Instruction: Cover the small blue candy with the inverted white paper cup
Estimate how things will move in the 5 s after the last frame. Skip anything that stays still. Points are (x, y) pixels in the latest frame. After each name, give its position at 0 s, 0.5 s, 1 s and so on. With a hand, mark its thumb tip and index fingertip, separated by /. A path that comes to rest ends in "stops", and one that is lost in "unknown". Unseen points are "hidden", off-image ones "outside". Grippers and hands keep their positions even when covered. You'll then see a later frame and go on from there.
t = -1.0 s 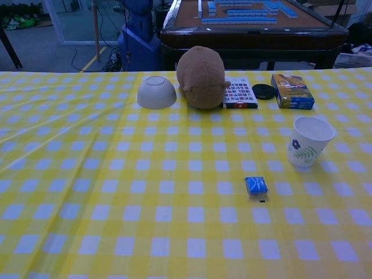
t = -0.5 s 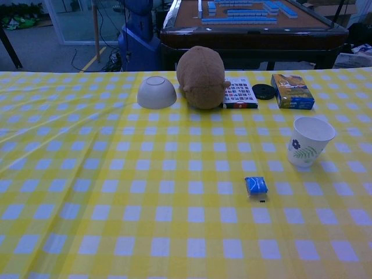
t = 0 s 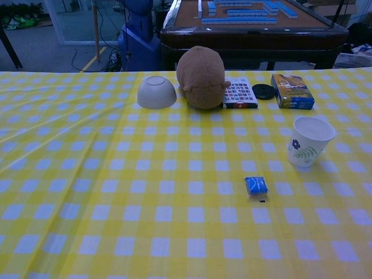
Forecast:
white paper cup with floral print: (309, 142) (309, 142) (309, 142) (309, 142) (307, 139) (294, 121) (299, 127) (305, 131) (298, 128) stops
robot hand: outside (371, 131)/(323, 87) (337, 145)/(294, 105) (319, 149)/(288, 120) (316, 144)/(301, 122) (306, 121)/(296, 101) (314, 116)/(293, 95) (325, 124)/(301, 84) (324, 131)/(290, 92) (312, 131)/(280, 101) (314, 133)/(285, 109)

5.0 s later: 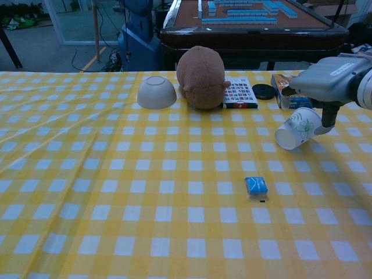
white paper cup with floral print: (299, 128) (298, 128) (296, 128) (287, 127) (267, 122) (257, 137) (259, 162) (259, 166) (259, 174) (258, 177) (258, 177)
robot hand: (314, 133)/(285, 109) (309, 141)/(284, 120) (302, 141)/(280, 123) (292, 137)/(275, 117) (276, 129)/(261, 103) (271, 139)/(260, 111) (278, 163)/(266, 135) (276, 167)/(263, 141) (276, 176)/(262, 148) (282, 178)/(248, 146) (314, 173)/(274, 123)

